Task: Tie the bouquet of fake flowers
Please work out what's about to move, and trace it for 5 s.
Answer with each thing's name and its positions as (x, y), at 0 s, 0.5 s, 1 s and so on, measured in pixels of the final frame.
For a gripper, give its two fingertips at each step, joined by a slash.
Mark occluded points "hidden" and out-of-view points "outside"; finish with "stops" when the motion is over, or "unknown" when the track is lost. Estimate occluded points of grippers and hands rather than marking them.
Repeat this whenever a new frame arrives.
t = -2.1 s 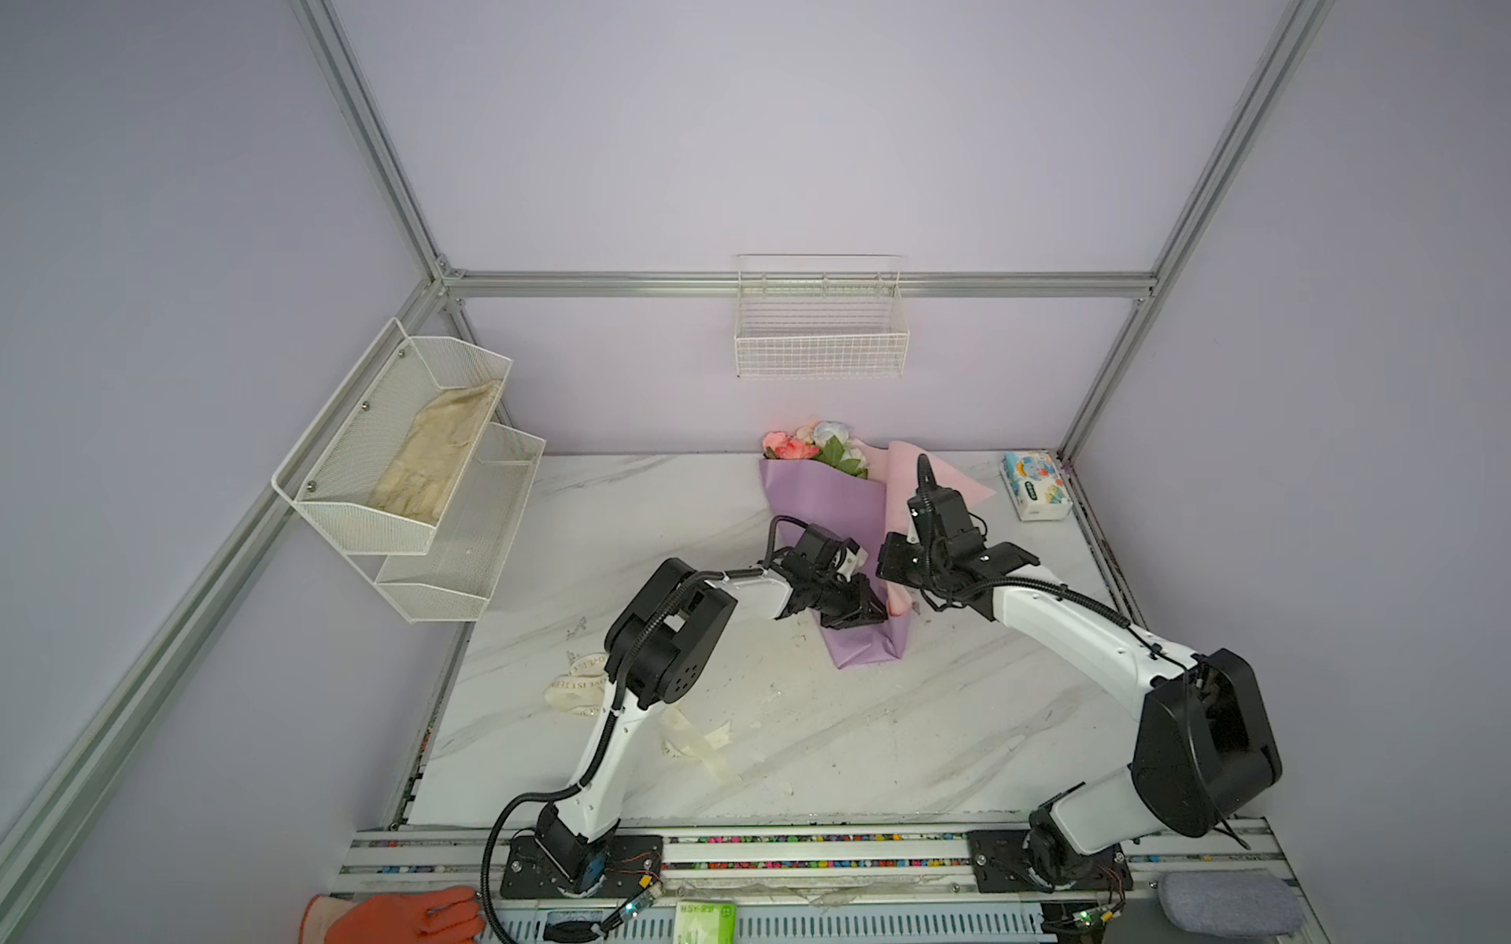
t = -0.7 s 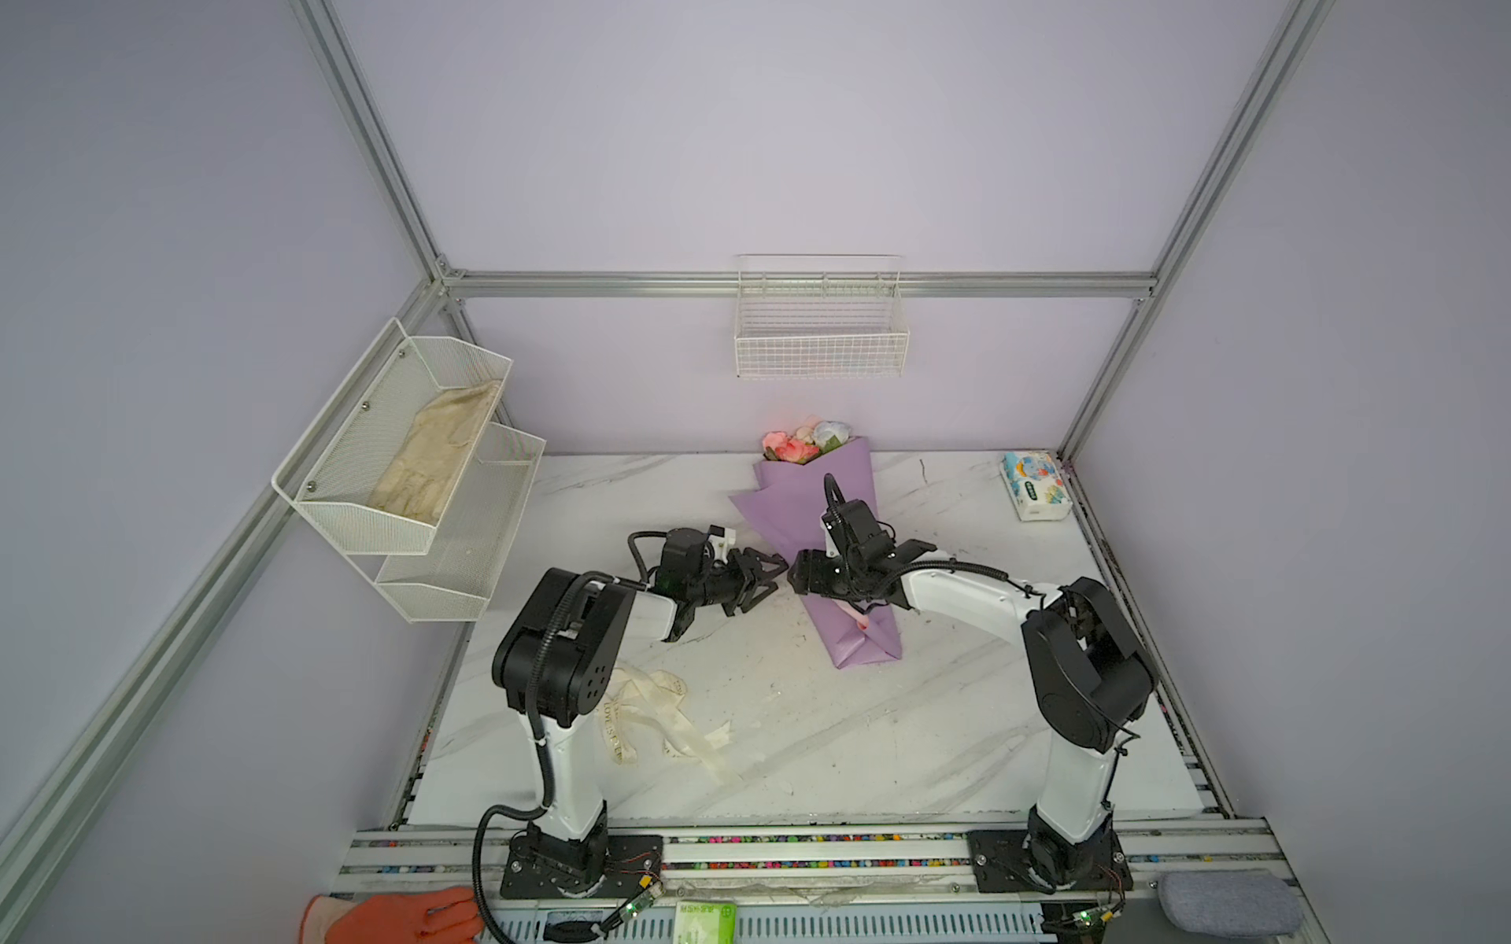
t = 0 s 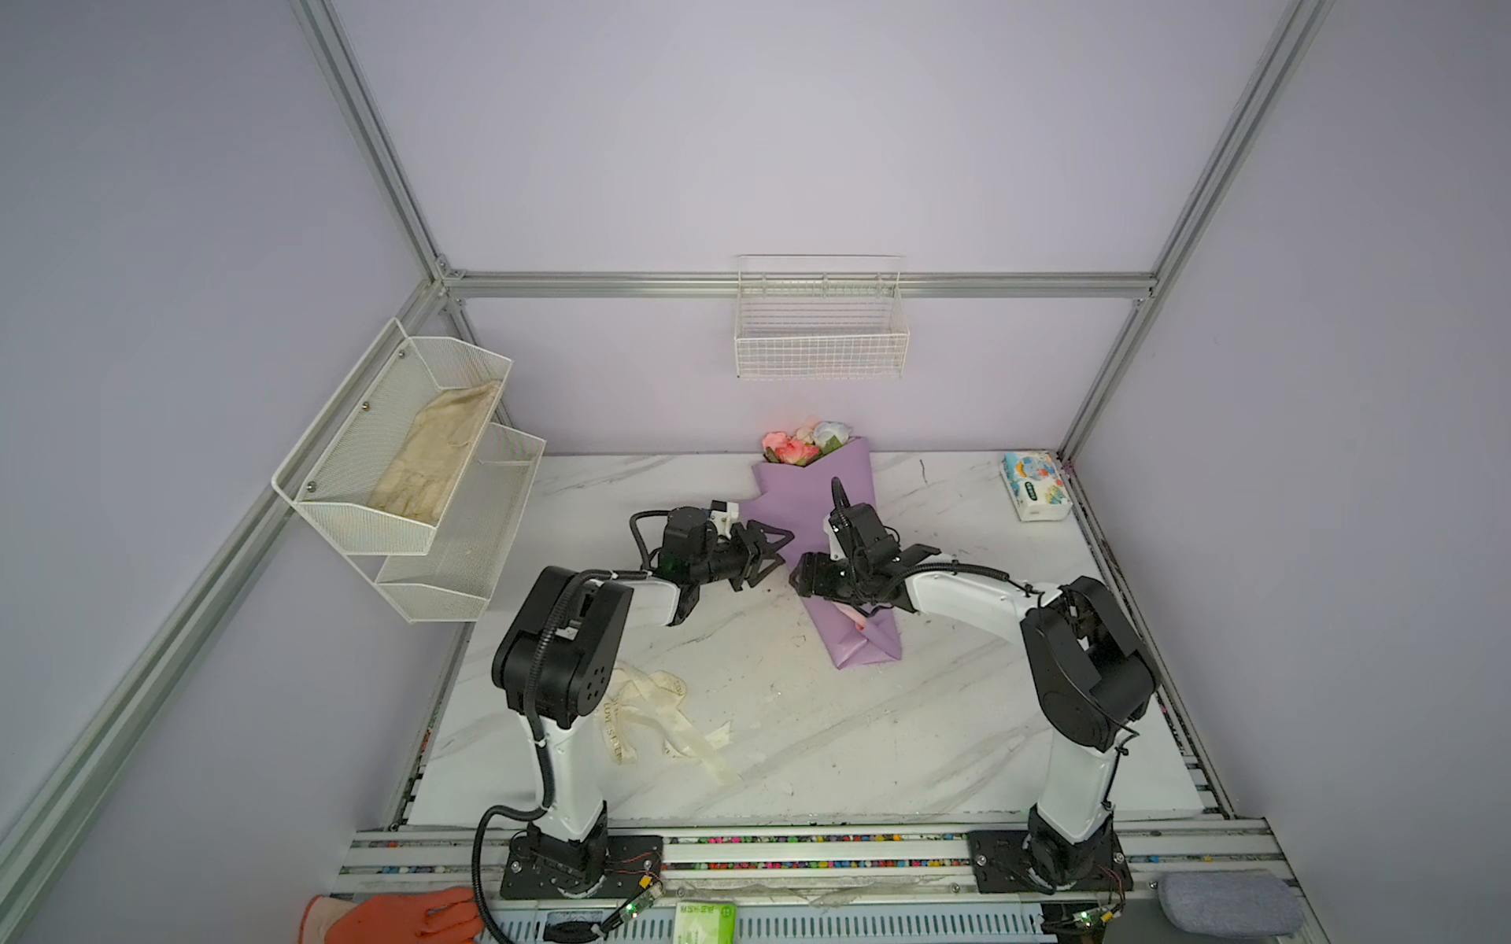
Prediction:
robot's left gripper: (784, 557)/(793, 537) (790, 565)/(795, 556) (804, 536)/(806, 533) (805, 540)/(806, 538) (808, 534)/(808, 534) (805, 529)/(805, 529) (805, 528)/(805, 528) (799, 532)/(799, 531) (796, 531)/(796, 530) (796, 532)/(797, 532) (802, 581)/(802, 580)
robot's right gripper: (789, 579)/(822, 586) (793, 585)/(825, 591) (869, 585)/(880, 591) (879, 605)/(883, 609) (866, 660)/(869, 663) (906, 571)/(915, 579) (881, 560)/(889, 569) (888, 551)/(890, 553) (873, 568)/(884, 581) (872, 592)/(874, 594) (887, 618)/(896, 627)

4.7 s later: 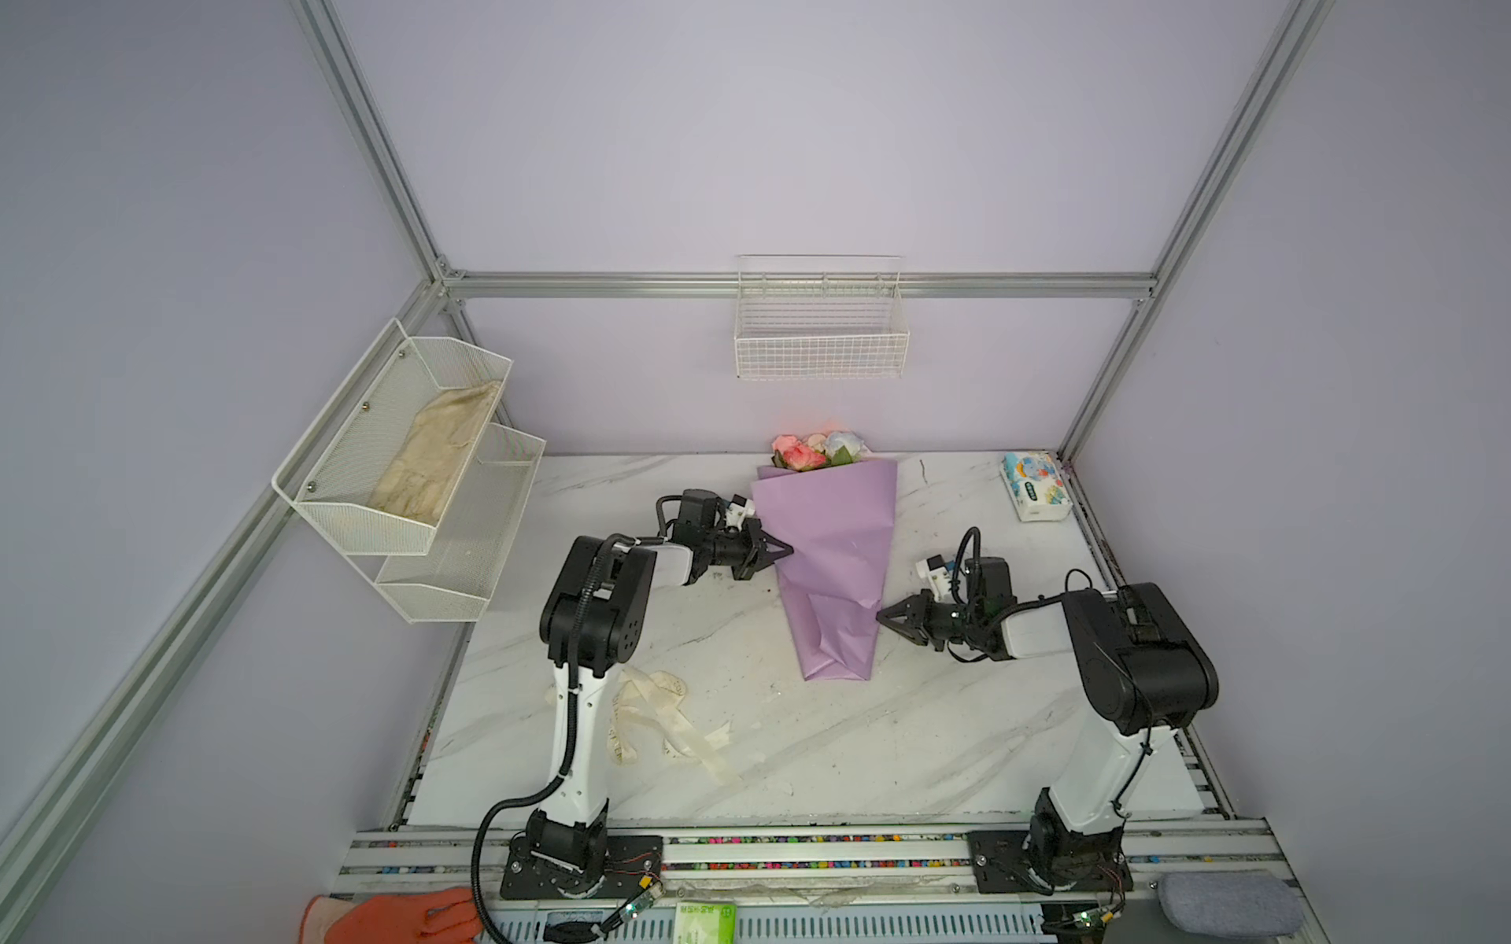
robot's left gripper: (794, 551)/(794, 551) (802, 576)/(802, 575) (804, 564)/(804, 564) (787, 581)/(796, 570) (801, 630)/(815, 617) (816, 630)/(822, 624) (817, 618)/(820, 615) (810, 575)/(811, 573) (789, 583)/(801, 570) (751, 595)/(770, 582) (671, 656)/(698, 641)
robot's right gripper: (877, 617)/(879, 620) (893, 605)/(905, 615) (824, 636)/(828, 637) (824, 670)/(829, 672) (829, 676)/(834, 678) (857, 615)/(872, 627) (883, 604)/(891, 612) (867, 573)/(871, 576) (876, 569)/(894, 585) (900, 553)/(918, 565) (847, 590)/(865, 595)

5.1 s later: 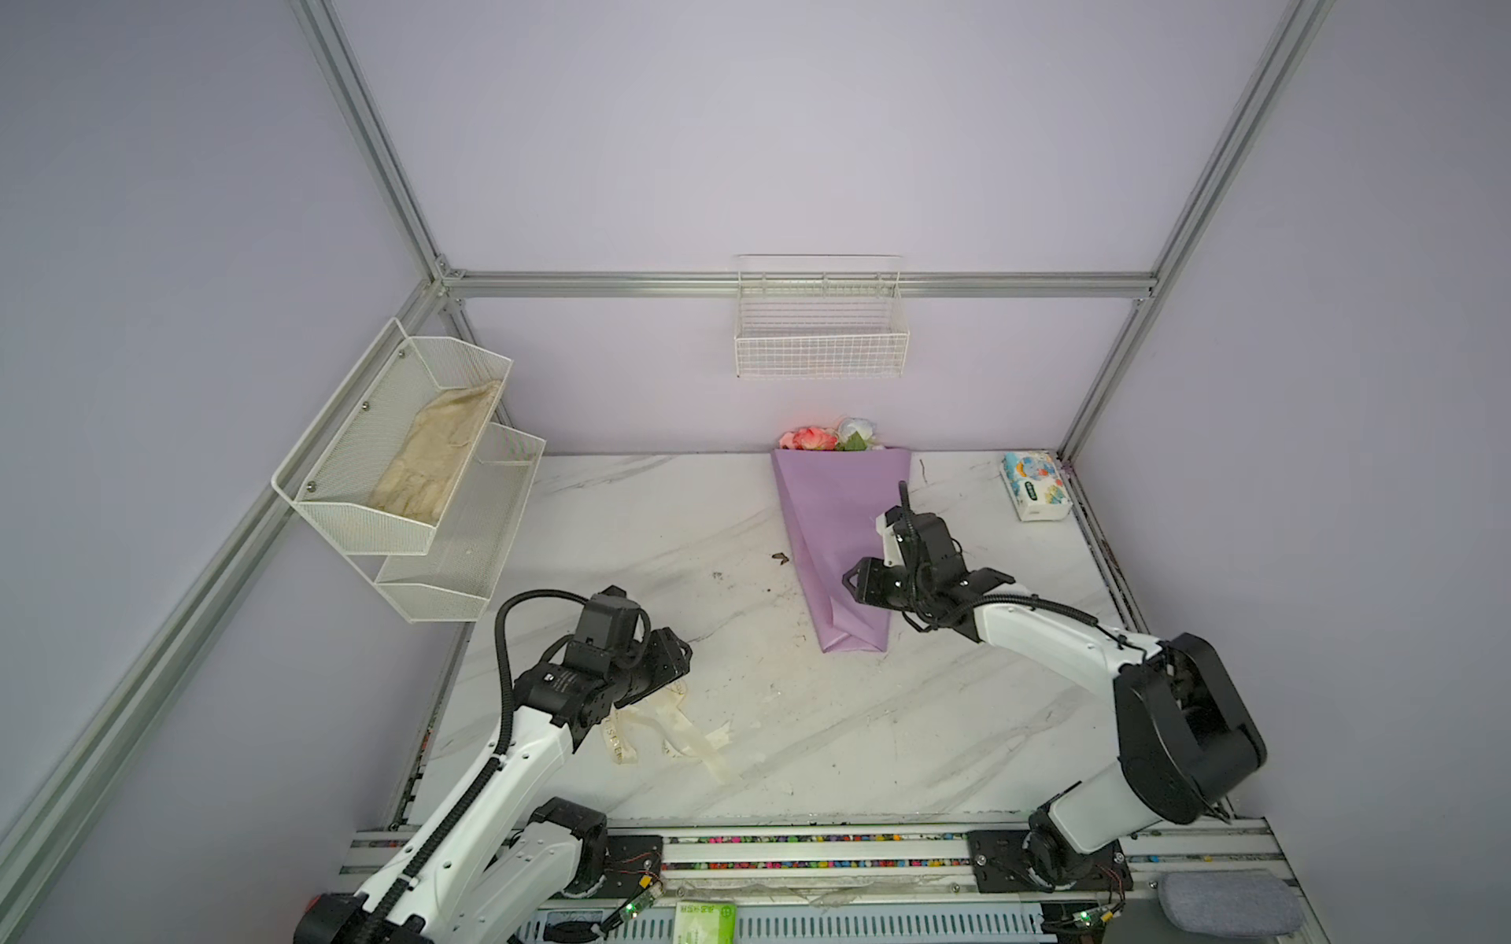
robot's left gripper: (661, 667)/(690, 650) (641, 676)/(672, 658) (682, 652)/(696, 644) (801, 613)/(810, 610) (847, 625)/(852, 624) (845, 640)/(845, 639) (835, 646)/(835, 646) (827, 648)/(829, 647) (792, 611)/(801, 607) (677, 646)/(698, 633) (565, 701)/(614, 655)
robot's right gripper: (842, 580)/(858, 583) (807, 595)/(815, 596) (812, 581)/(818, 582) (858, 611)/(858, 611) (853, 640)/(853, 640) (856, 643)/(856, 643) (870, 650)/(871, 650) (876, 641)/(876, 641) (857, 609)/(864, 612) (783, 663)/(798, 661) (681, 761)/(700, 741)

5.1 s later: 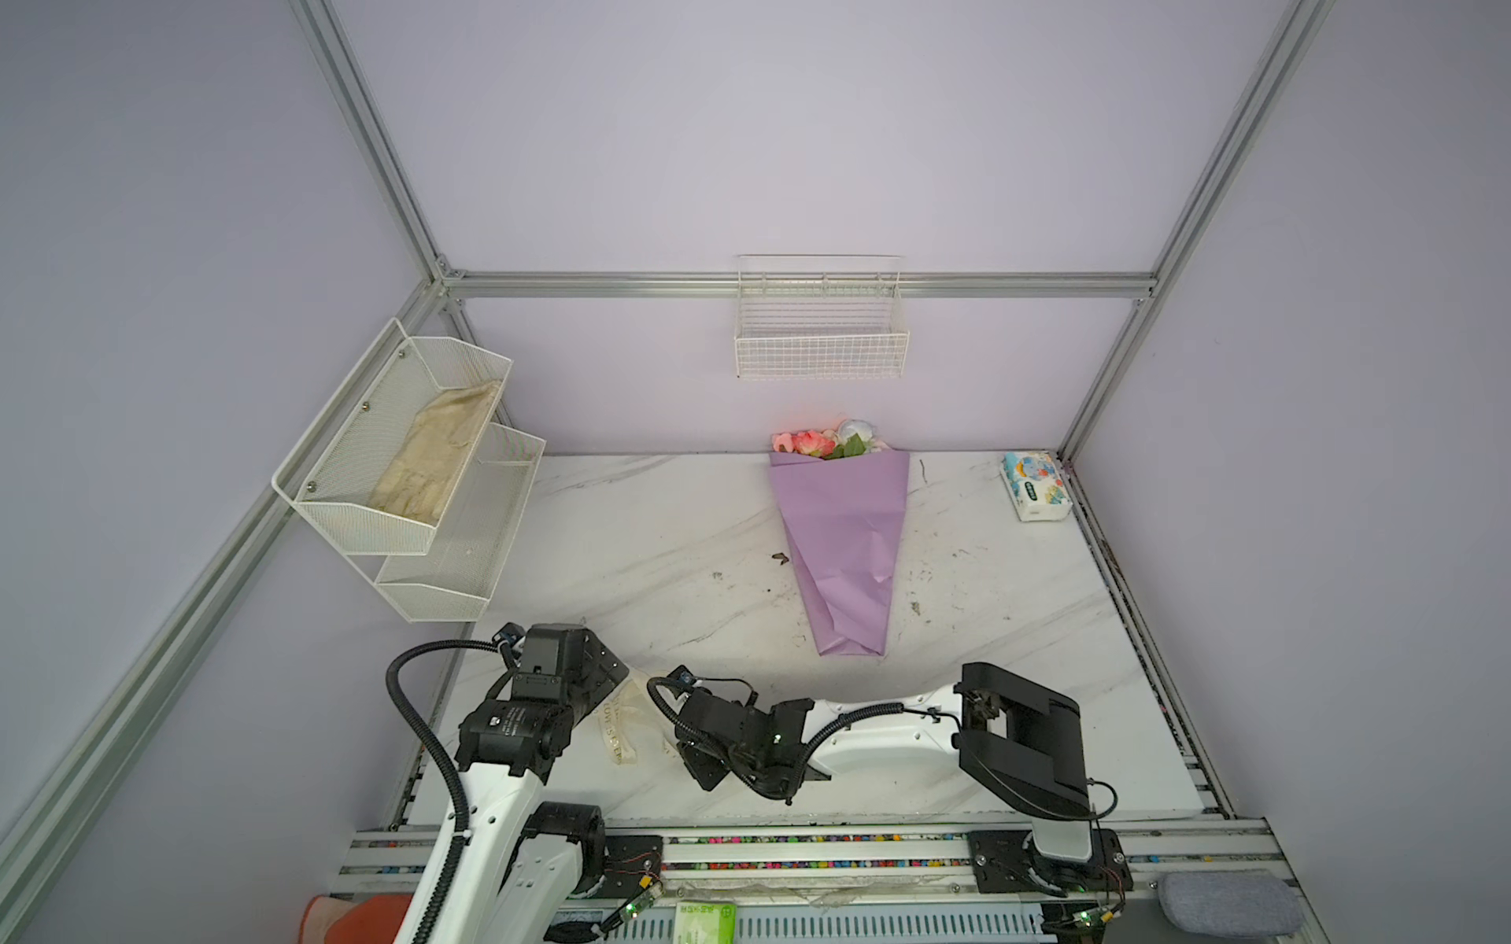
cream ribbon: (649, 708) (649, 708) (651, 708) (682, 697) (784, 694) (811, 689) (815, 685) (828, 662) (837, 642) (830, 647) (826, 649)
robot's left gripper: (557, 708)/(607, 660) (540, 707)/(592, 656) (545, 704)/(598, 655) (567, 692)/(619, 653) (627, 667)/(667, 638) (642, 680)/(678, 654) (676, 674)/(681, 670) (599, 609)/(600, 608) (564, 602)/(565, 601) (607, 624)/(610, 623) (571, 640)/(613, 615)
robot's right gripper: (680, 751)/(700, 731) (671, 738)/(689, 721) (706, 716)/(707, 715) (792, 666)/(793, 666) (1003, 571)/(1004, 572) (1048, 561)/(1050, 562) (1044, 562)/(1045, 562) (1135, 553)/(1136, 554) (1257, 544)/(1258, 545) (1218, 556)/(1219, 557) (1143, 544)/(1168, 566)

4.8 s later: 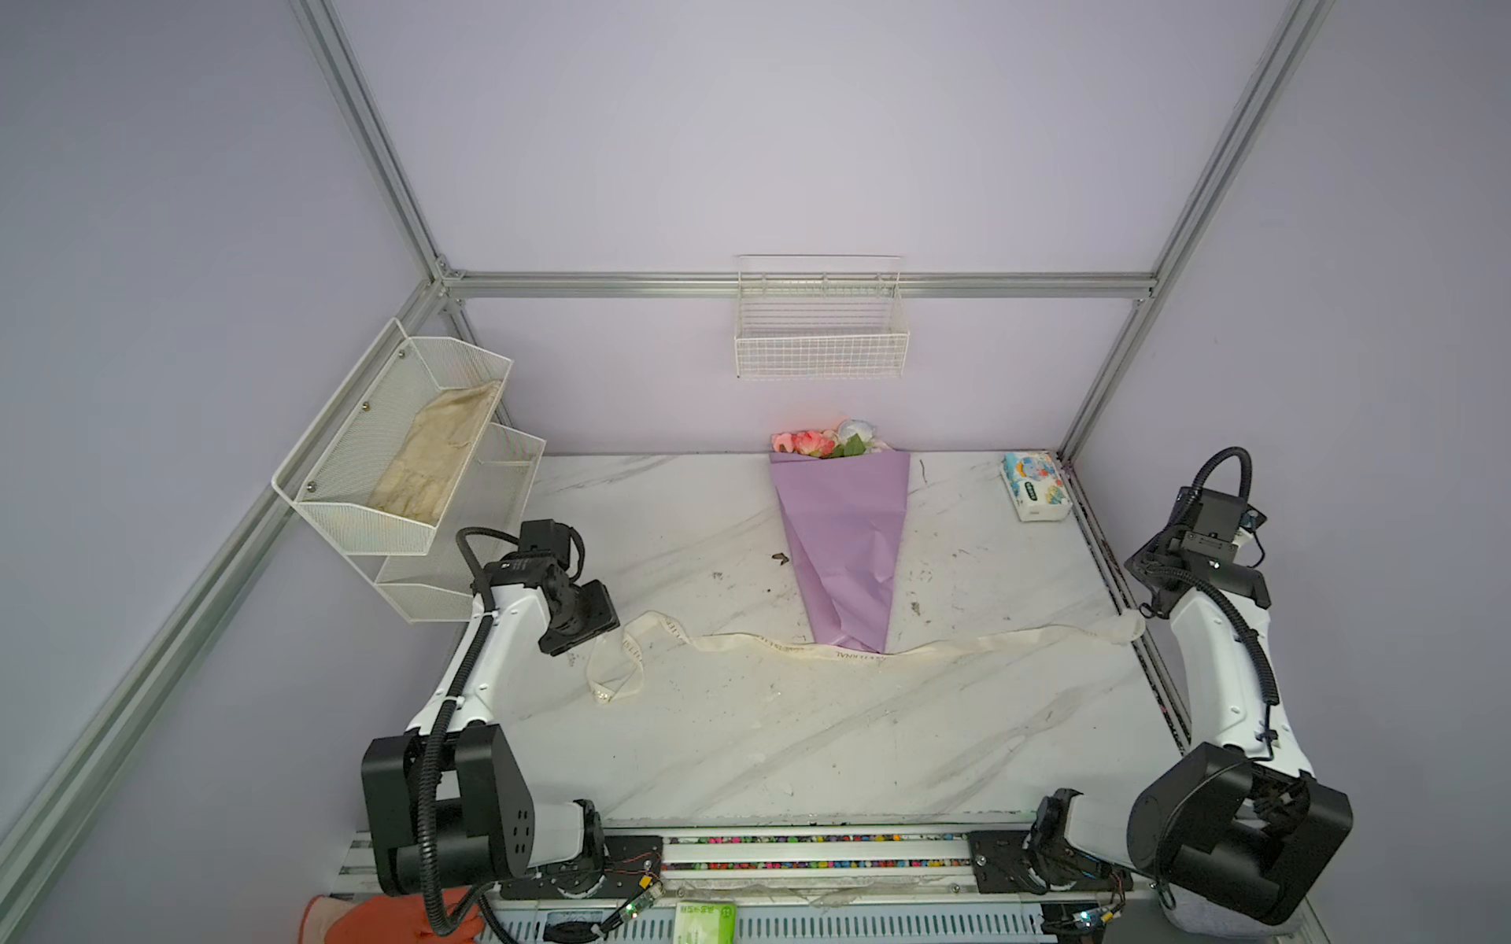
cream ribbon: (826, 649) (826, 649) (826, 649) (809, 651) (782, 663) stops
robot's left gripper: (581, 637)/(614, 621) (579, 695)/(615, 663) (592, 695)/(610, 678) (543, 686)/(544, 686) (468, 674)/(491, 658) (518, 677)/(568, 637) (746, 525)/(784, 507) (782, 528)/(808, 509) (801, 511)/(811, 503) (810, 502)/(810, 502) (808, 470)/(808, 469)
robot's right gripper: (1165, 566)/(1187, 585) (1041, 528)/(1066, 546) (984, 556)/(1007, 571) (976, 575)/(999, 590) (968, 582)/(992, 597) (925, 575)/(952, 592) (893, 523)/(915, 541) (879, 503)/(900, 520) (869, 487)/(882, 503) (866, 492)/(868, 496) (871, 471)/(872, 473)

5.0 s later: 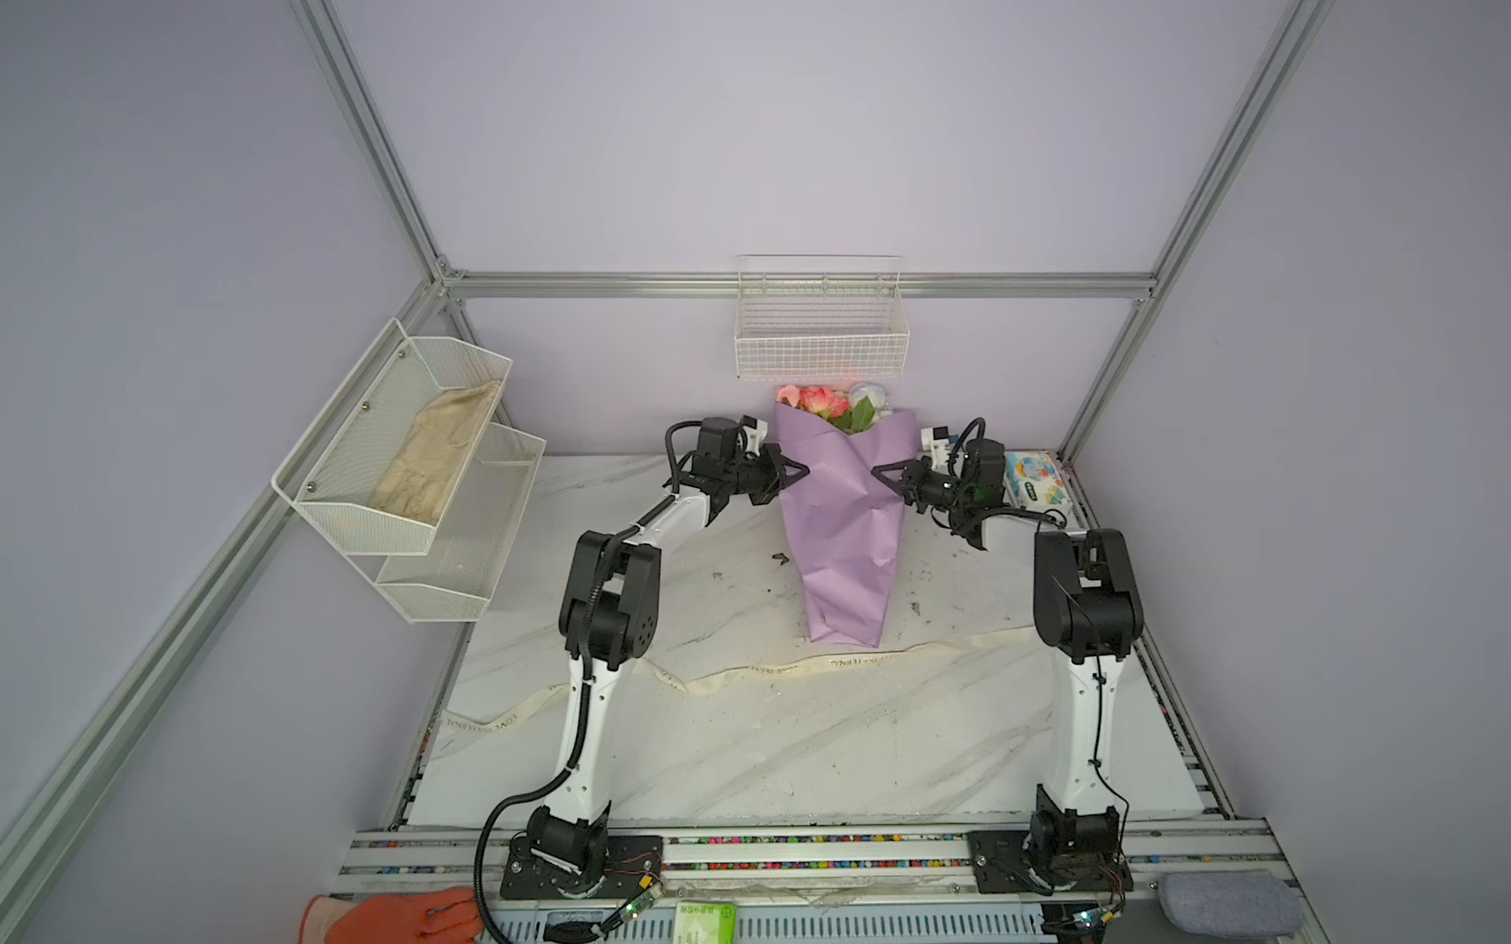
purple-wrapped flower bouquet: (843, 503) (833, 576) (825, 628) (821, 646) (813, 648) (807, 640) stops
robot's left gripper: (808, 470)/(808, 469) (791, 534)/(791, 534) (780, 605)/(780, 605) (776, 625)/(777, 624) (770, 617)/(771, 616) (764, 612)/(765, 611) (770, 597)/(771, 597) (771, 599)/(773, 597) (731, 605)/(761, 589) (705, 601)/(740, 583) (701, 614)/(731, 598)
robot's right gripper: (871, 471)/(872, 473) (863, 515)/(864, 516) (855, 591)/(856, 593) (851, 608)/(853, 610) (849, 599)/(852, 603) (848, 593)/(856, 600) (851, 583)/(853, 586) (854, 582)/(857, 585) (873, 560)/(894, 578) (820, 592)/(830, 595) (767, 646)/(776, 647)

